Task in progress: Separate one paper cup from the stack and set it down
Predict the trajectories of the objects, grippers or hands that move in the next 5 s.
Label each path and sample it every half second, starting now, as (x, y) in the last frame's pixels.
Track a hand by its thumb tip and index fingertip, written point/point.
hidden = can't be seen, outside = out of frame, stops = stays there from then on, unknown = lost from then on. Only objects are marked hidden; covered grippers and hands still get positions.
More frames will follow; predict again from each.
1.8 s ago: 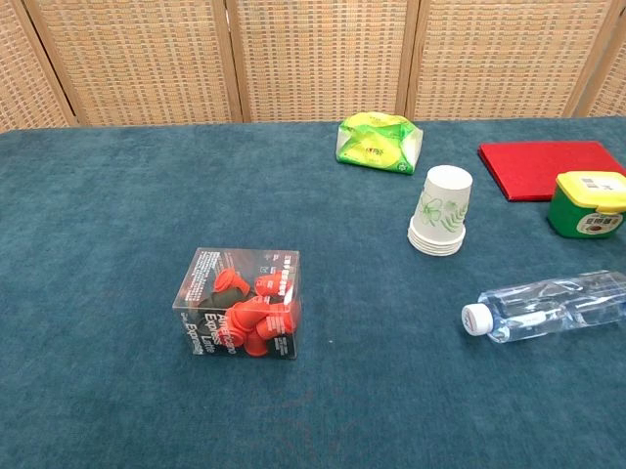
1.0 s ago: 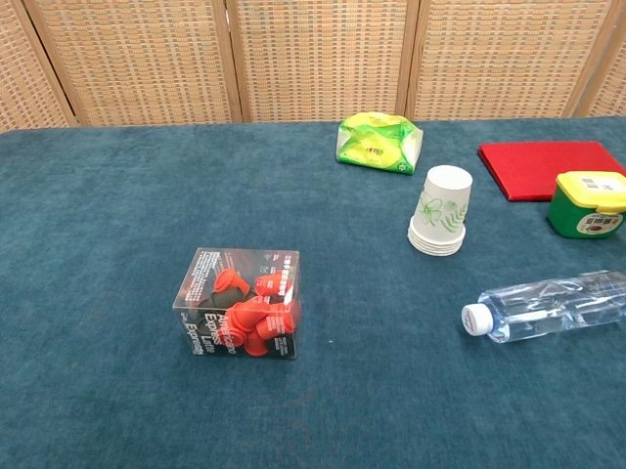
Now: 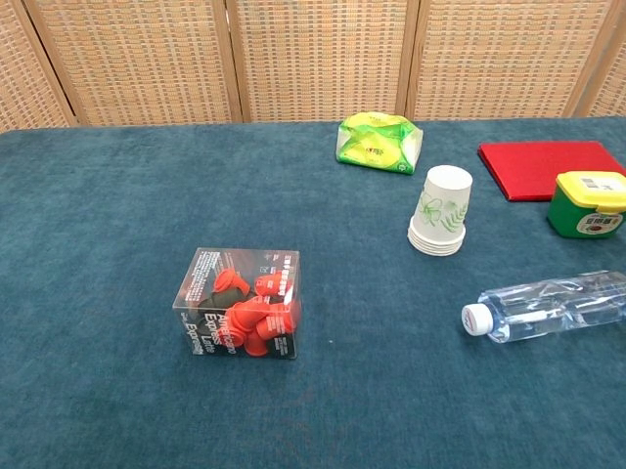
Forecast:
white paper cup with green flower: (441, 208) (441, 208) (441, 208) (441, 208) (441, 208) (439, 210) (430, 195) (428, 147) (390, 110) (339, 82) (311, 60)
white paper cup with blue flower: (439, 216) (439, 216) (439, 216) (439, 216) (439, 216) (437, 218) (427, 203) (422, 155) (381, 117) (329, 89) (301, 68)
right robot hand: outside outside (481, 212)/(435, 129) (457, 223)/(416, 158) (461, 228)/(425, 173) (456, 229)/(425, 180) (442, 215)/(422, 162) (434, 169)/(435, 107) (392, 131)/(414, 64) (340, 103)/(371, 33) (312, 78)/(347, 10)

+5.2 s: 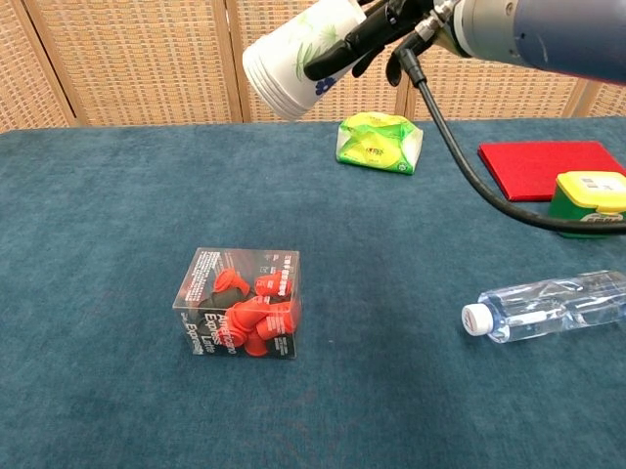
white paper cup with green flower: (305, 55) (300, 56) (297, 60) (286, 71) (270, 86) (275, 91) (279, 95) (280, 98) (285, 100) (292, 97) (320, 90)
white paper cup with blue flower: (295, 63) (290, 63) (287, 68) (277, 79) (262, 94) (267, 98) (271, 103) (272, 106) (277, 108) (270, 112) (227, 122)
left robot hand: outside (28, 148)/(36, 96) (120, 132)/(126, 102) (163, 129)/(167, 108) (182, 128)/(184, 112) (218, 133)/(216, 119) (234, 130)/(229, 117) (240, 130)/(233, 117) (249, 131)/(238, 119) (242, 135)/(230, 123) (198, 133)/(187, 120)
right robot hand: (306, 71)/(342, 5) (302, 72)/(338, 7) (298, 79)/(334, 10) (288, 90)/(321, 22) (271, 104)/(304, 38) (276, 109)/(308, 42) (281, 114)/(311, 47) (282, 117)/(312, 50) (286, 118)/(316, 51) (293, 118)/(322, 50) (319, 110)/(348, 43)

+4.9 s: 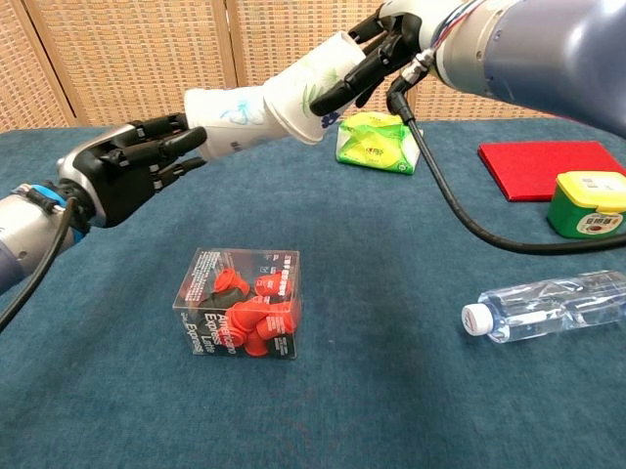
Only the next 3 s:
white paper cup with green flower: (313, 88) (367, 104) (439, 148) (489, 168) (494, 203) (436, 235) (422, 241)
white paper cup with blue flower: (236, 121) (170, 128) (120, 163) (125, 220) (169, 250) (177, 256) (177, 257)
left robot hand: (204, 134)/(194, 121) (158, 130)/(143, 114) (112, 168)/(101, 152) (95, 200)/(107, 182) (86, 207)/(101, 138) (26, 201)/(42, 98) outside
right robot hand: (312, 107)/(341, 41) (366, 127)/(392, 58) (442, 170)/(452, 101) (495, 192)/(491, 127) (520, 202)/(501, 137) (558, 197)/(528, 119) outside

